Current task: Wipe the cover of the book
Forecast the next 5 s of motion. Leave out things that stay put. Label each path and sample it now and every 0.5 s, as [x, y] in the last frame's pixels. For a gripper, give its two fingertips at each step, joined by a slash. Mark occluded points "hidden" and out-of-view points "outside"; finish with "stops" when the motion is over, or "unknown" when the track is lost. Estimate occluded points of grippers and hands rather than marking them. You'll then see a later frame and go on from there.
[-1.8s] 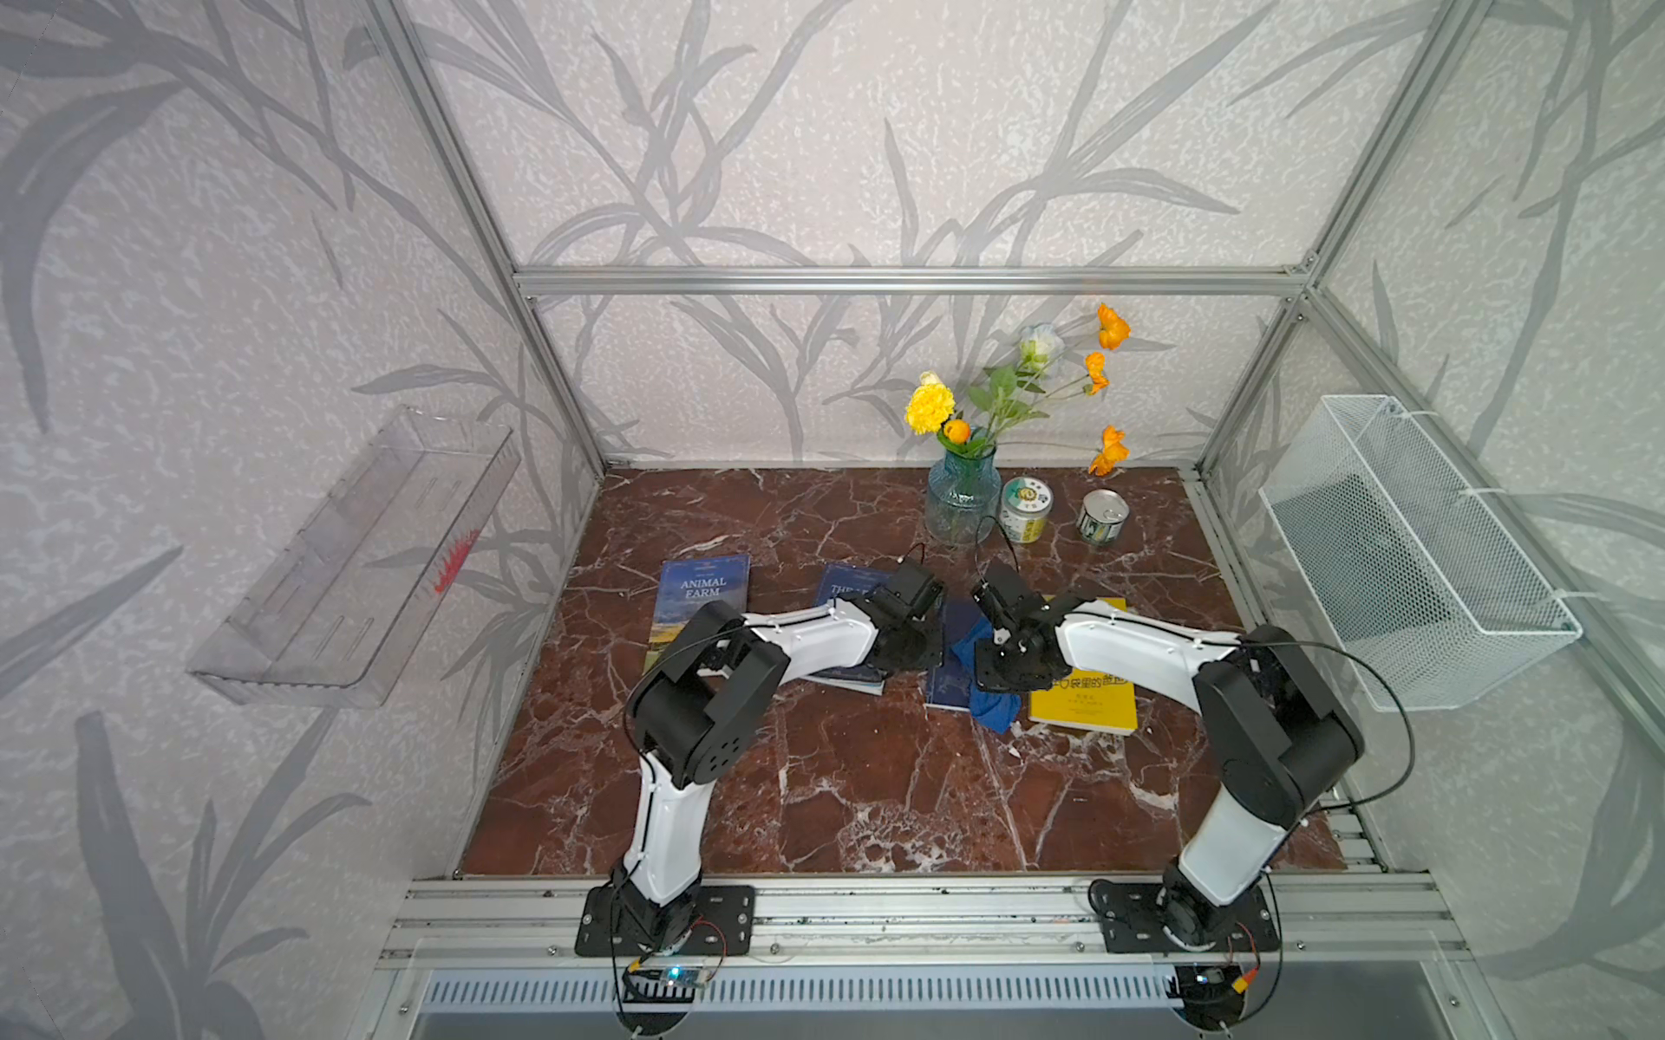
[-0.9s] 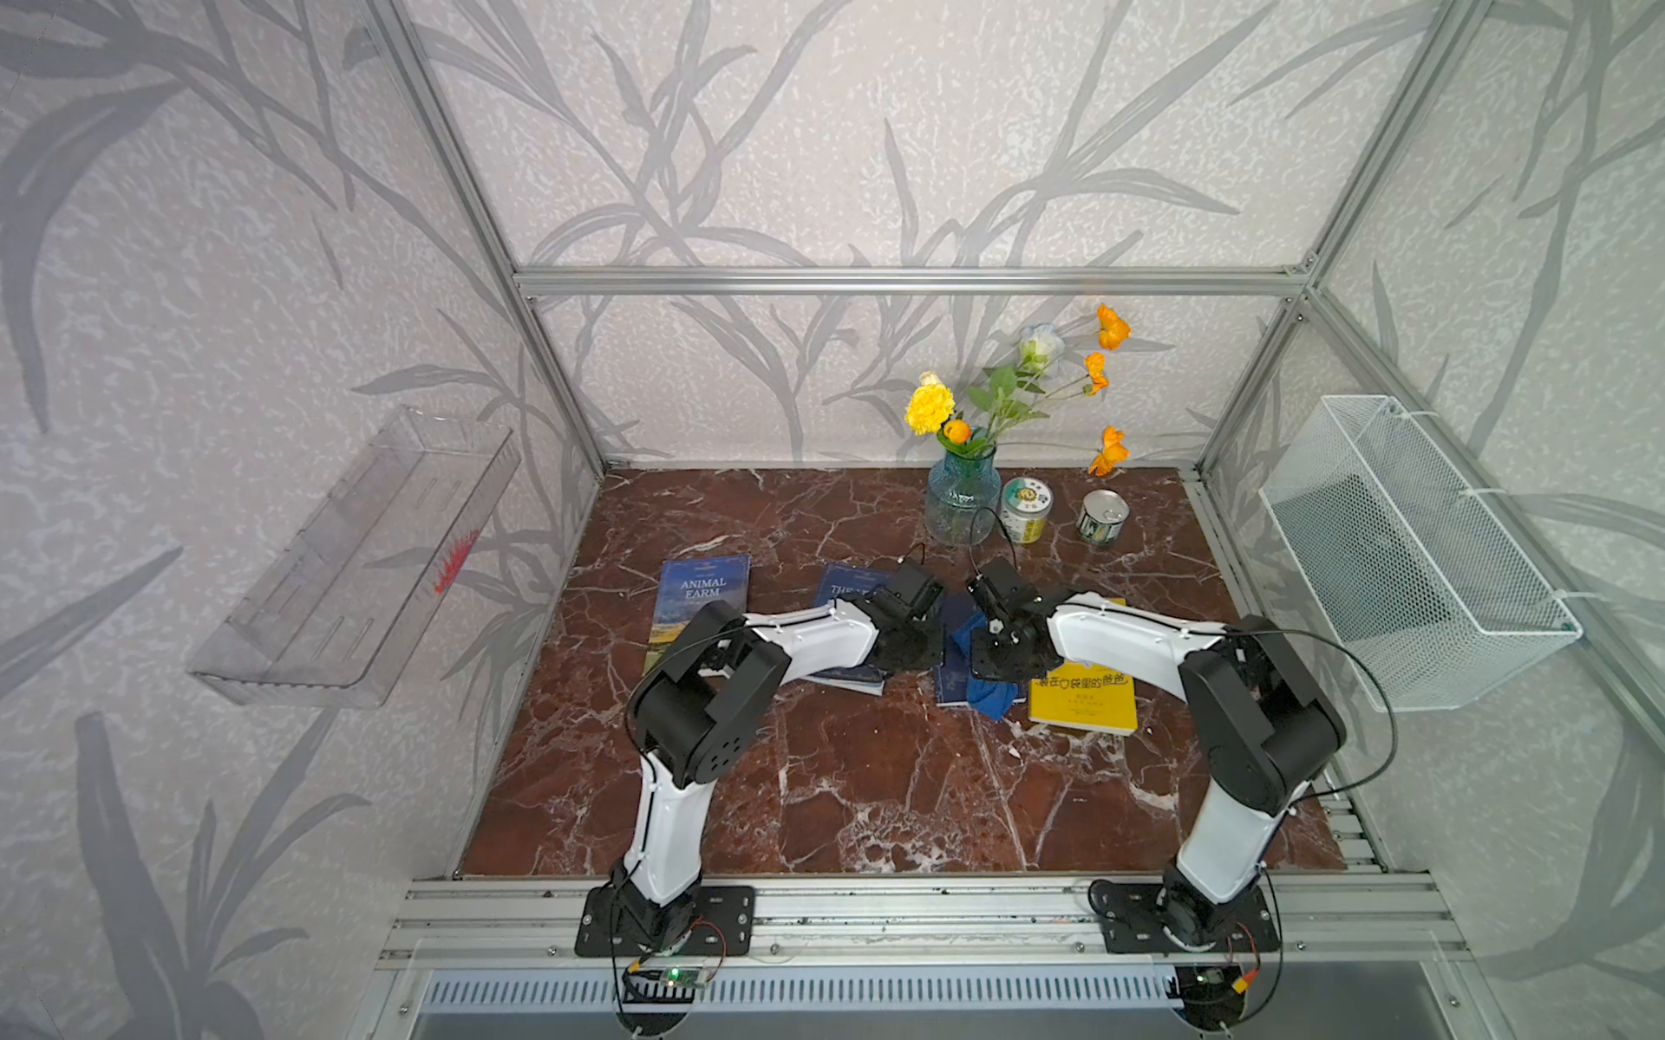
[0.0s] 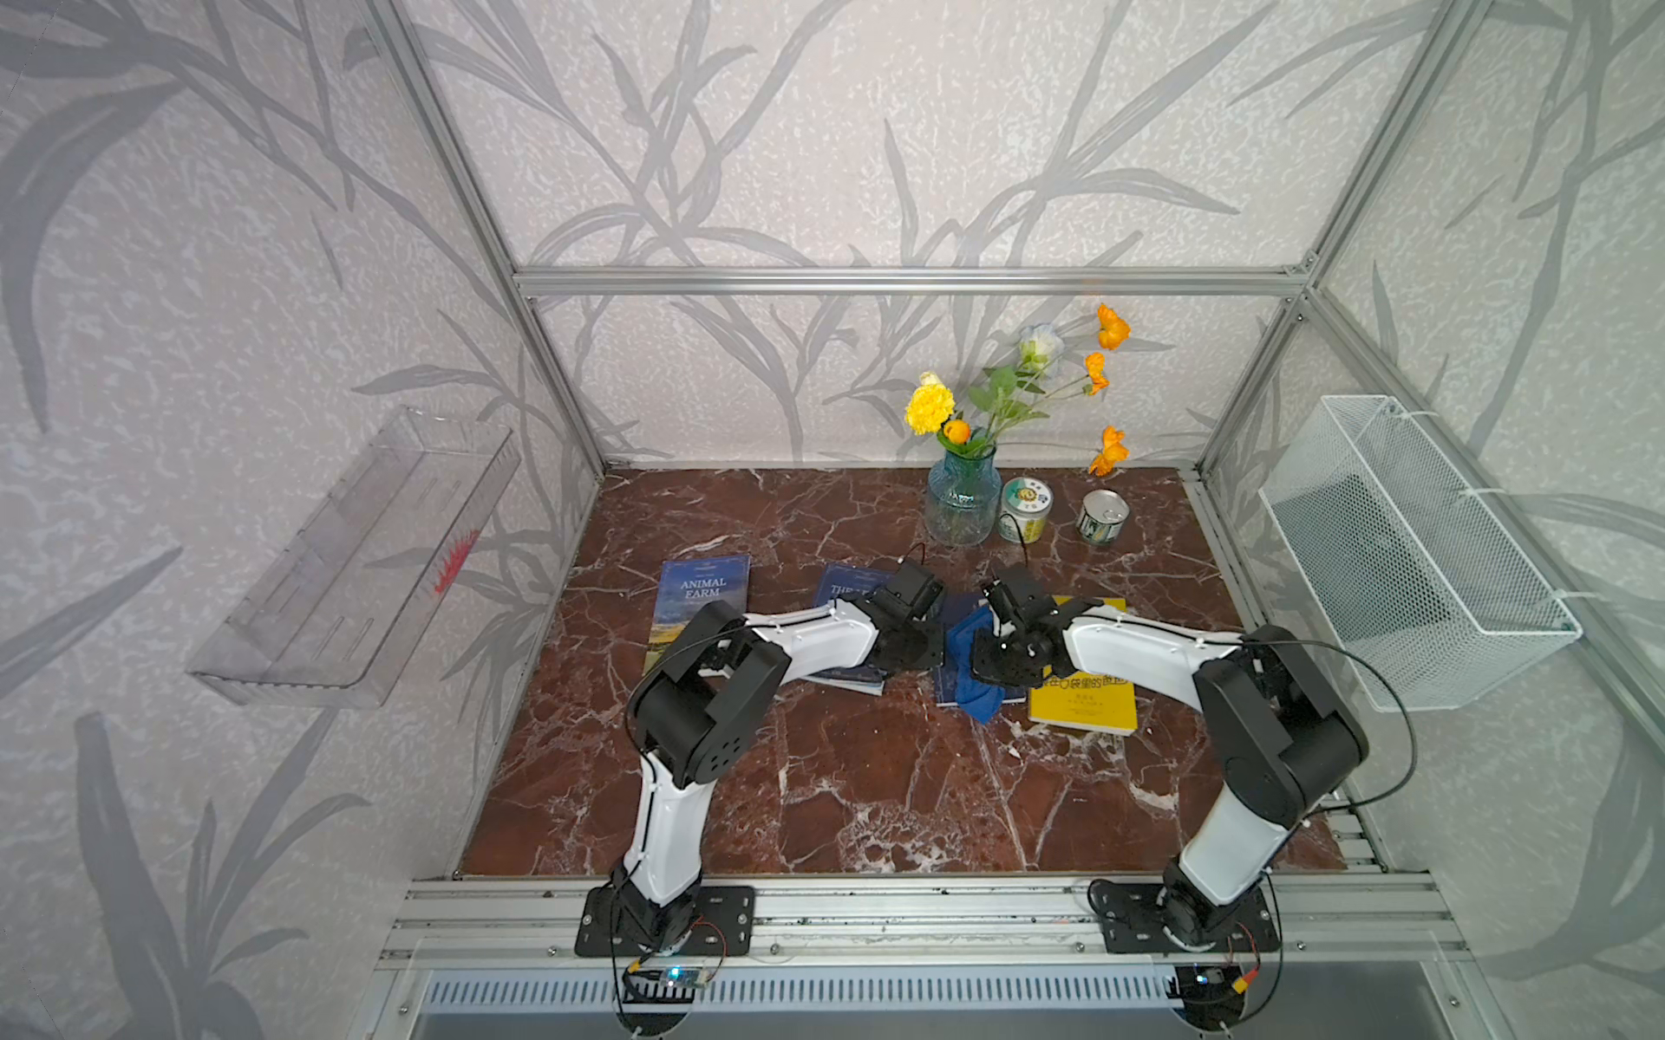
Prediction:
blue cloth: [976, 663] [974, 655] [972, 646] [978, 650] [982, 631] [985, 639] [977, 636] [976, 642] [970, 639] [960, 629] [958, 625]
robot's left gripper: [932, 657]/[932, 656] [932, 657]/[932, 656] [929, 654]/[930, 654] [930, 654]/[931, 654] [930, 654]/[931, 654] [931, 654]/[932, 654] [932, 655]/[932, 655] [932, 655]/[932, 655] [933, 656]/[934, 656] [928, 658]/[929, 658] [872, 593]/[900, 589]
robot's right gripper: [975, 677]/[979, 678] [982, 680]/[987, 682] [972, 648]/[977, 649] [984, 661]/[989, 663] [984, 631]/[988, 632] [989, 641]/[994, 642] [987, 653]/[992, 654] [977, 644]/[982, 645] [957, 638]/[962, 639] [953, 625]/[958, 626] [963, 613]/[967, 613]

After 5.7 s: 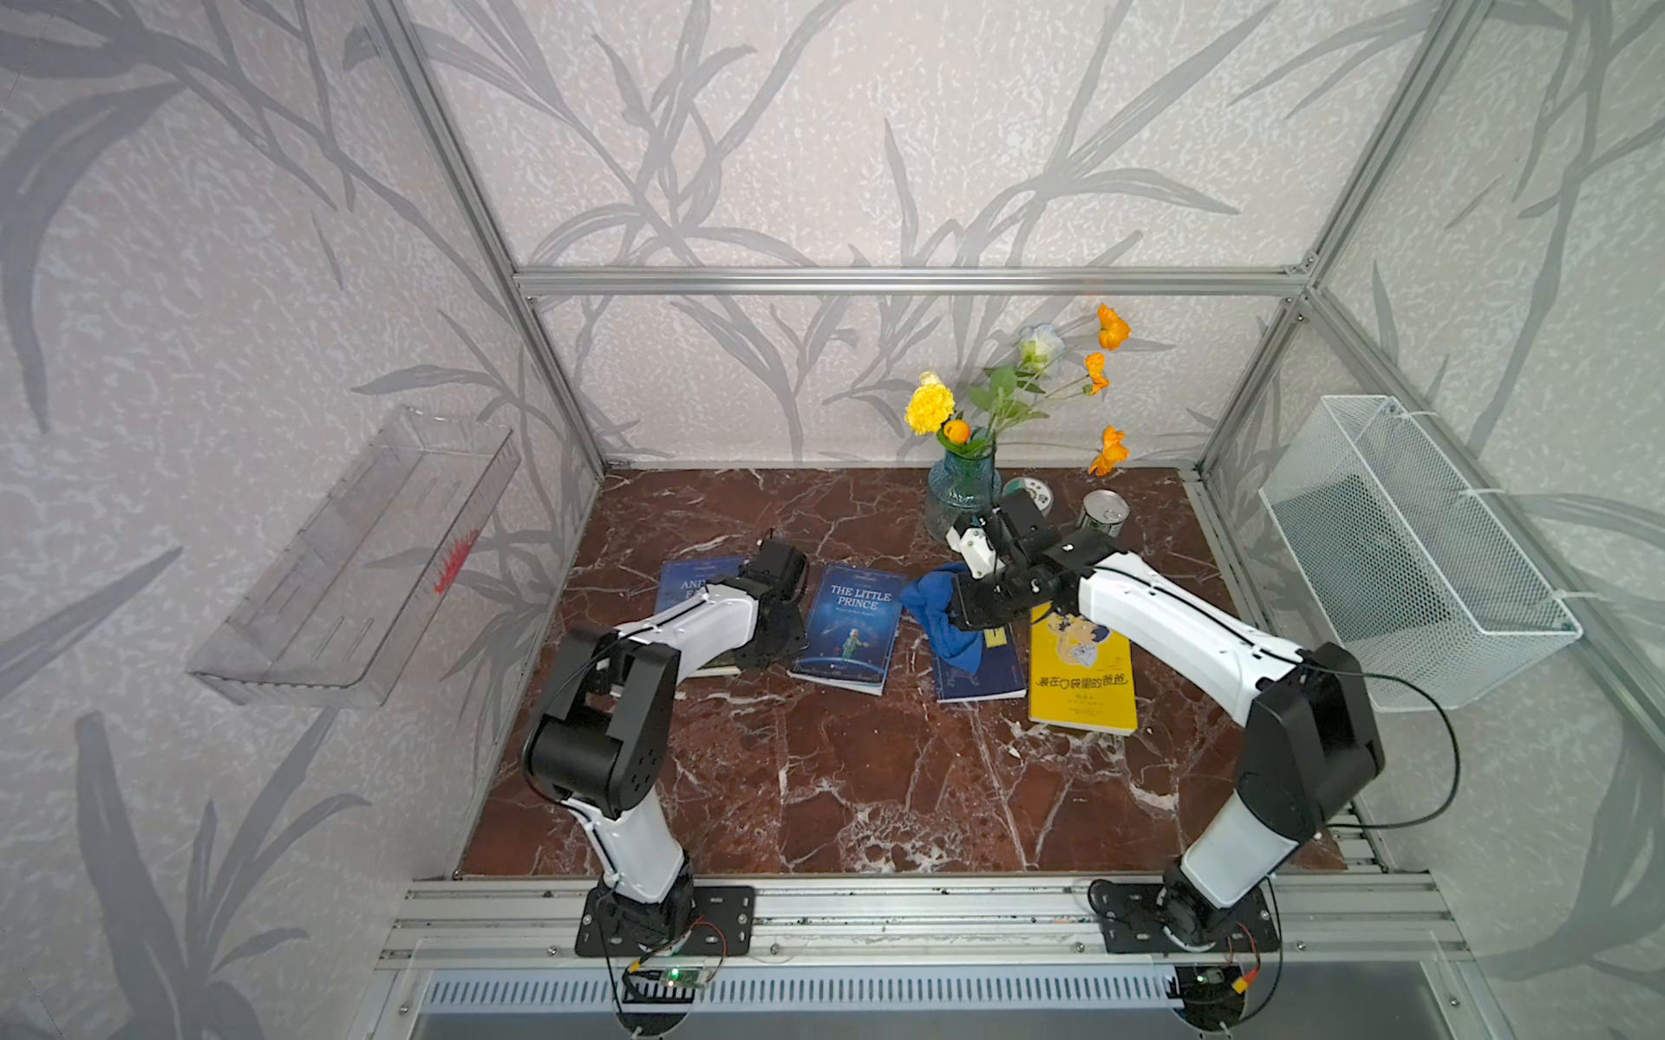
blue cloth: [942, 616] [883, 638] [872, 626] [873, 633] [849, 611] [855, 628] [851, 606] [855, 638] [851, 606] [866, 640] [856, 620]
robot's left gripper: [766, 656]/[790, 647] [773, 660]/[794, 652] [778, 663]/[804, 652] [789, 658]/[806, 652] [799, 647]/[805, 644] stops
robot's right gripper: [944, 617]/[949, 617] [877, 632]/[882, 631] [873, 633]/[878, 633] [879, 641]/[883, 641] [858, 605]/[862, 605] [863, 651]/[868, 651] [866, 600]/[870, 600] [866, 649]/[871, 649] [870, 612]/[874, 612] [868, 643]/[873, 643] [868, 610]/[873, 609]

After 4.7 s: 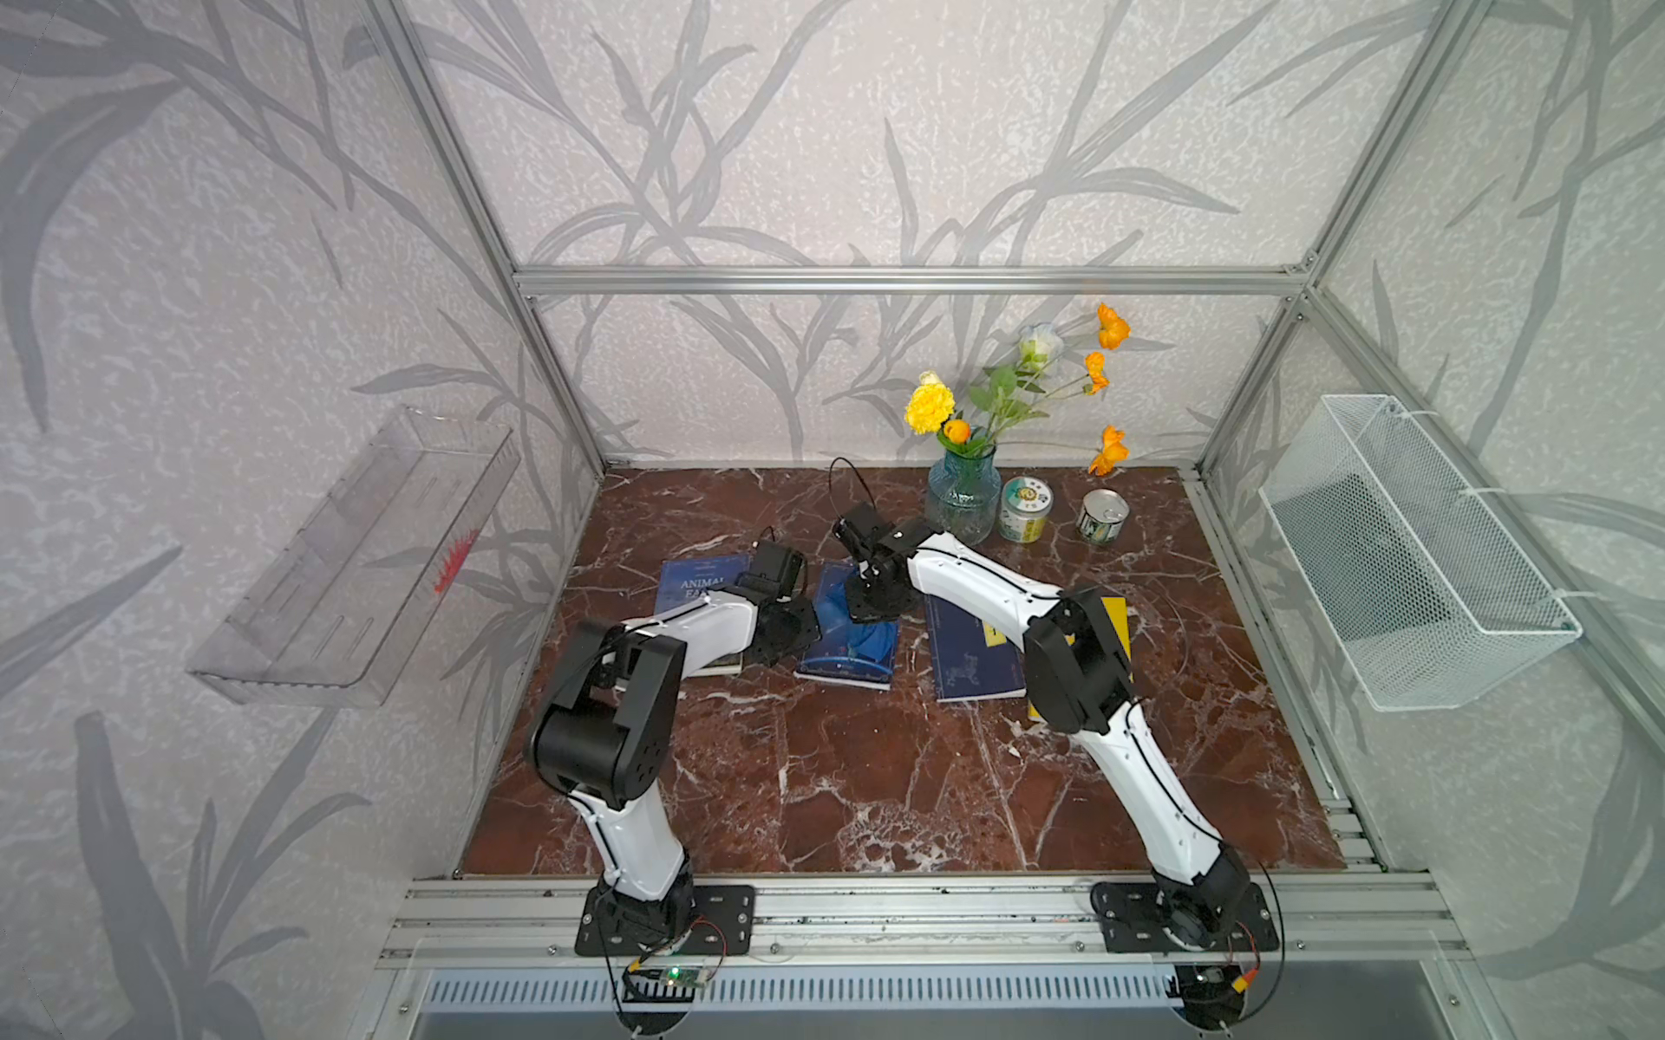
robot's right gripper: [868, 616]/[873, 615] [870, 637]/[875, 636] [871, 605]/[877, 605] [873, 644]/[879, 643] [865, 605]/[871, 605] [870, 645]/[876, 644] [843, 597]/[848, 597] [859, 630]/[864, 630] [842, 611]/[846, 612] [850, 638]/[854, 638] [828, 640]/[832, 641]

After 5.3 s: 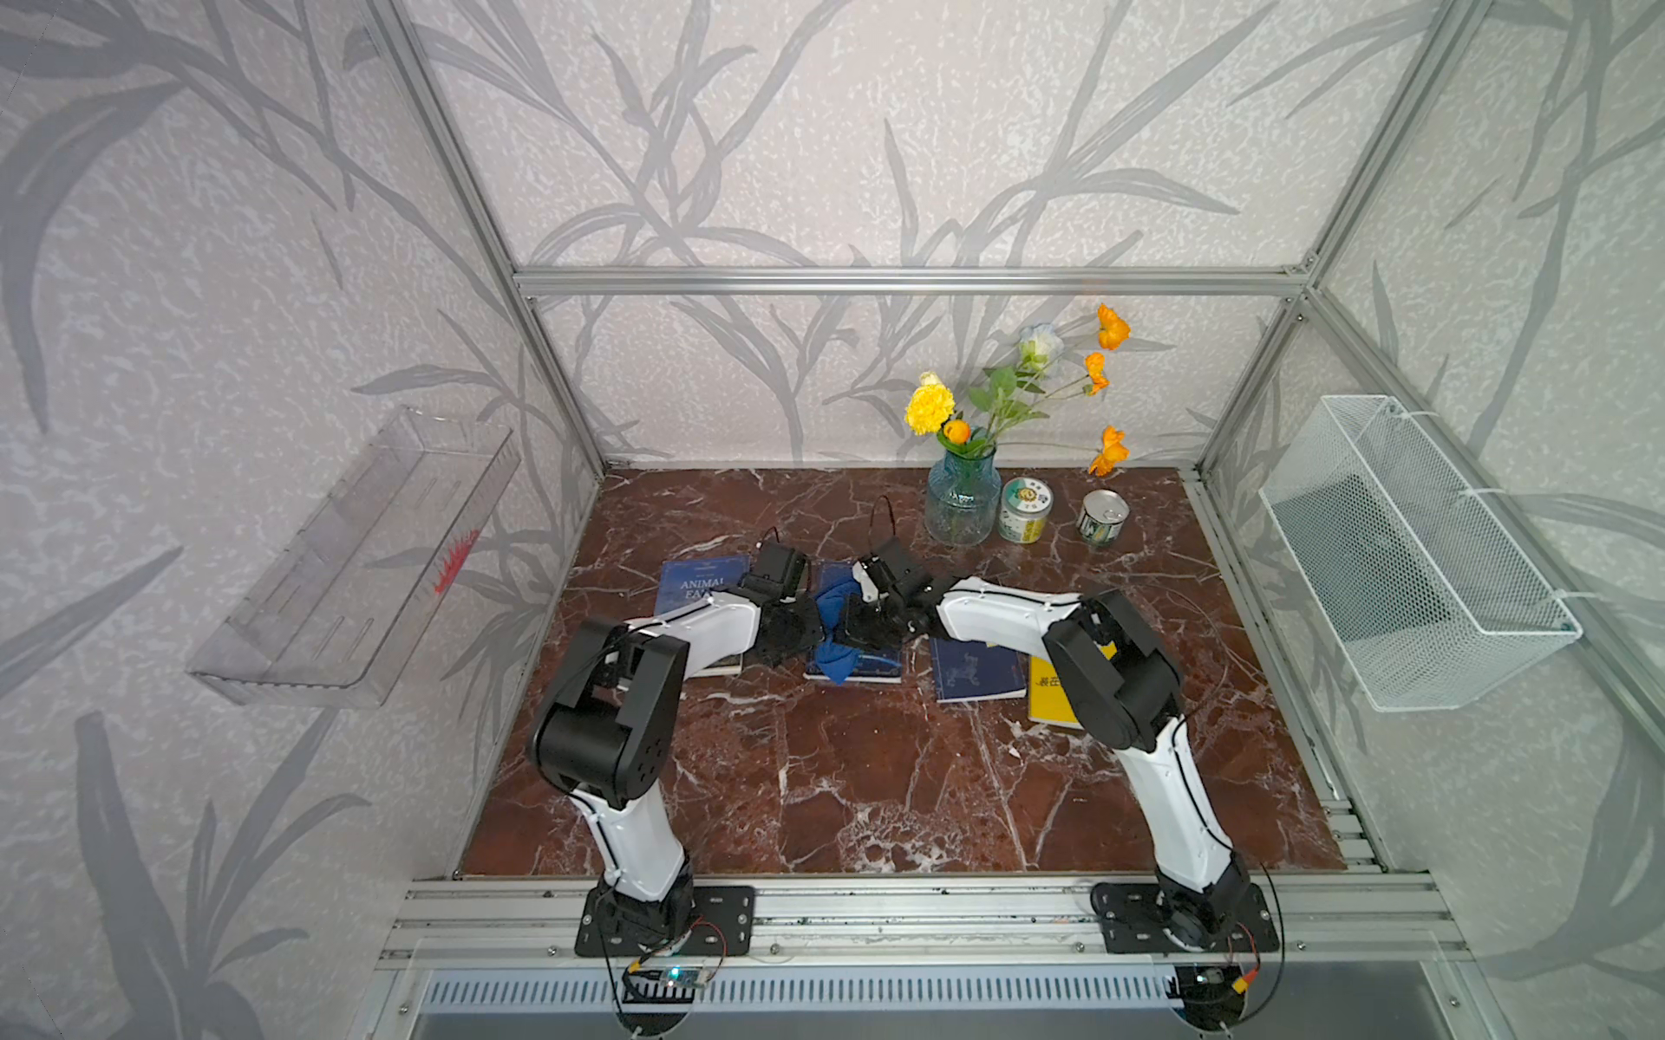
blue cloth: [835, 632] [856, 627] [874, 629] [847, 632] [837, 644] [853, 655] [843, 637] [887, 627] [881, 614] stops
robot's right gripper: [838, 641]/[842, 642] [858, 637]/[862, 638] [883, 637]/[887, 638] [848, 641]/[852, 642] [853, 651]/[858, 653] [855, 663]/[859, 665] [847, 645]/[851, 647] [889, 633]/[893, 635] [865, 618]/[869, 620] [864, 613]/[868, 615] [890, 607]/[894, 609]

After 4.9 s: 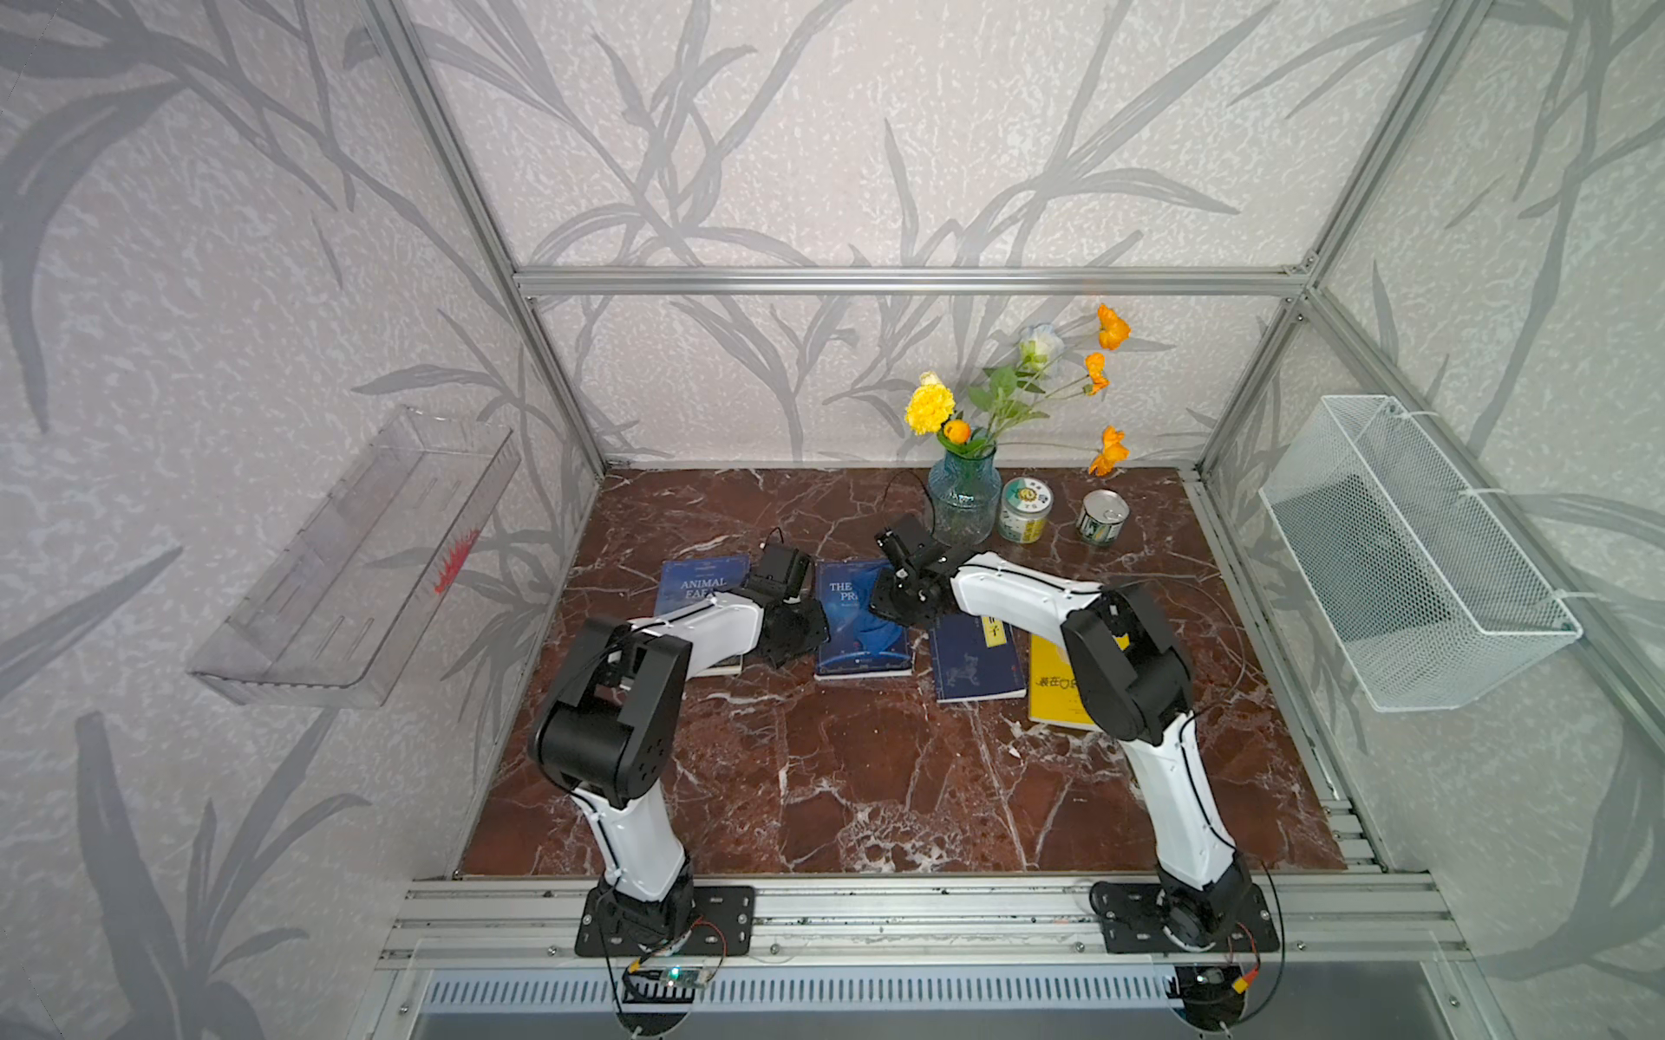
blue cloth: [879, 606] [845, 601] [875, 595] [844, 594] [840, 584] [871, 597] [866, 615] [865, 626] [871, 628] [855, 608] [869, 642]
robot's right gripper: [883, 610]/[888, 612] [846, 601]/[850, 602] [873, 597]/[878, 598] [855, 595]/[860, 596] [830, 585]/[835, 586] [873, 593]/[878, 594] [859, 603]/[864, 604] [865, 605]/[869, 605] [881, 646]/[886, 646] [863, 603]/[867, 603] [875, 640]/[879, 640]

